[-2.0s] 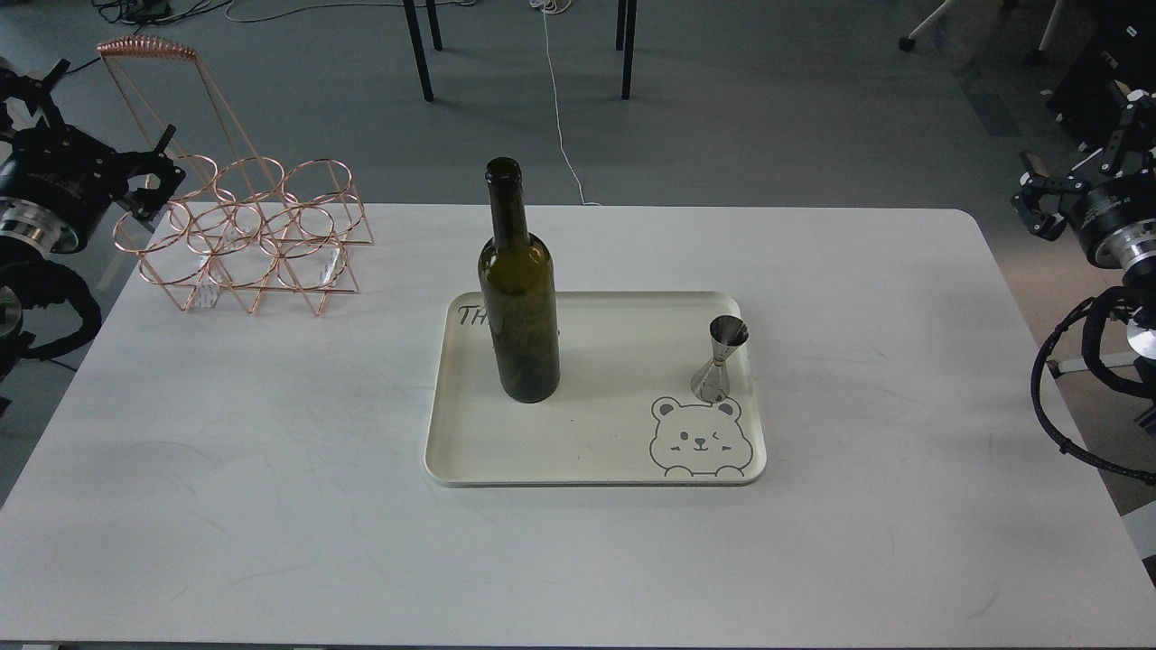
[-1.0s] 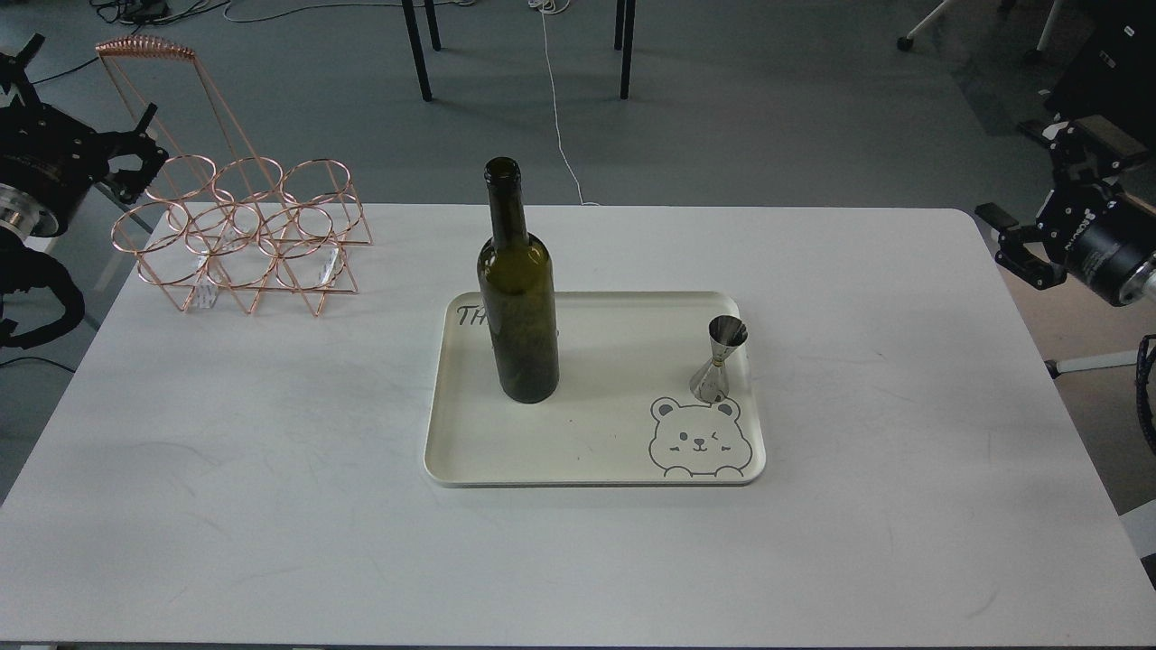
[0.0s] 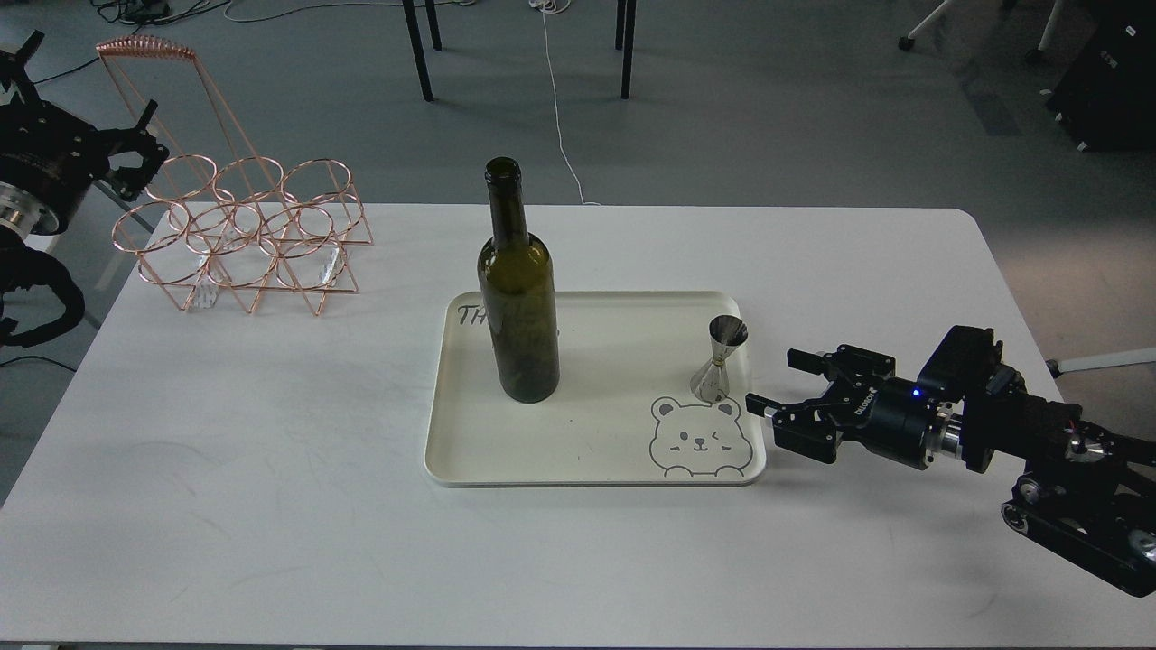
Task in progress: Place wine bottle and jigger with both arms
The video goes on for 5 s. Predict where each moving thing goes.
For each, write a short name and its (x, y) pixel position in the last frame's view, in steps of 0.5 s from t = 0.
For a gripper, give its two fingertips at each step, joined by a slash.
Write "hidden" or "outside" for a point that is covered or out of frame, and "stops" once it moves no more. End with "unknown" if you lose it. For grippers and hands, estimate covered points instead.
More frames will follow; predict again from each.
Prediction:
steel jigger: (719, 359) (718, 360) (716, 364) (742, 357) (837, 364) (909, 371) (893, 374) stops
robot's left gripper: (39, 41)/(143, 98) (32, 37)/(138, 94) (32, 34)/(138, 92) (14, 20)/(124, 79) outside/(109, 65) outside/(110, 45) outside/(99, 41) outside/(73, 25) outside/(87, 38) (275, 74)/(250, 133) (445, 203)/(382, 174)
robot's right gripper: (752, 399)/(787, 364) (698, 382)/(727, 351) (688, 369)/(696, 359) (716, 329)/(718, 327) (865, 302)/(868, 300) (881, 342)/(890, 338) (864, 347)/(892, 335) (894, 399)/(943, 376) (1004, 288)/(1059, 293) (1120, 48)/(1140, 99) outside/(1123, 70)

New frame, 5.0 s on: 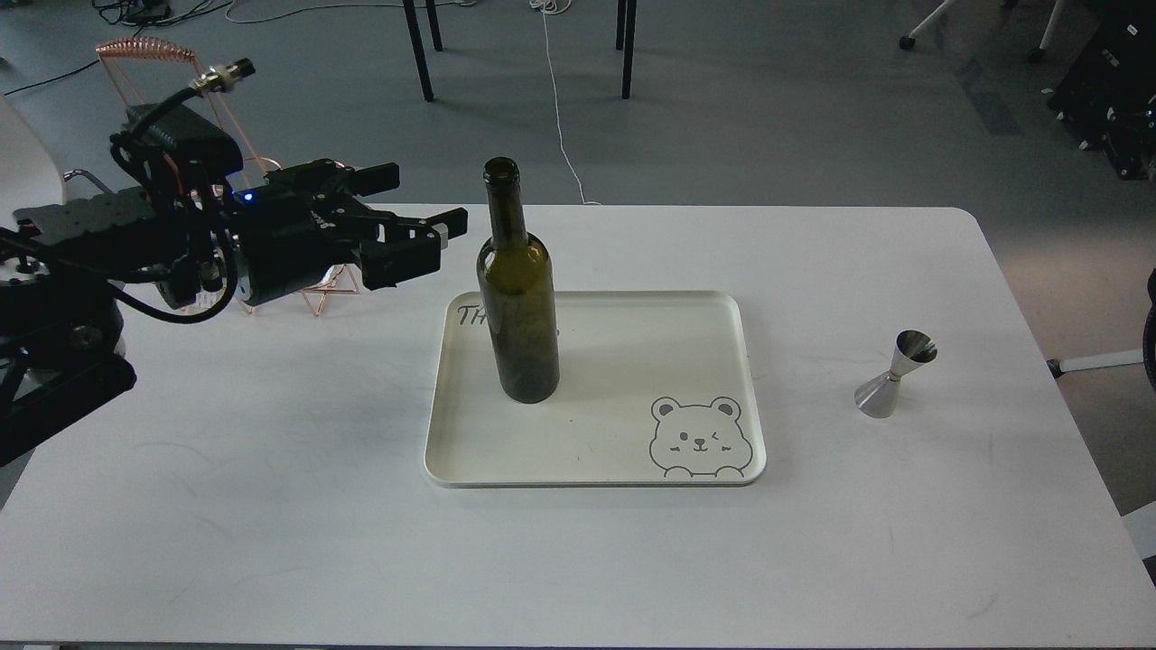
dark green wine bottle: (518, 296) (498, 266) (478, 236) (421, 182) (355, 167) (291, 153) (259, 158) (282, 199) stops
robot's left gripper: (457, 209)/(394, 175) (557, 230)/(508, 194) (538, 202)/(528, 196) (416, 63)/(404, 58) outside outside (222, 23)/(205, 20) (279, 77)/(234, 70) (260, 37)/(190, 46) outside/(31, 30) outside/(25, 91)
robot's right gripper: outside/(1118, 73) outside/(1116, 67) outside/(1120, 64) outside/(1117, 63) outside/(1112, 62) outside/(1115, 58) outside/(1113, 58) outside/(1108, 61) outside/(1109, 61) outside/(1137, 86) outside/(1146, 107)

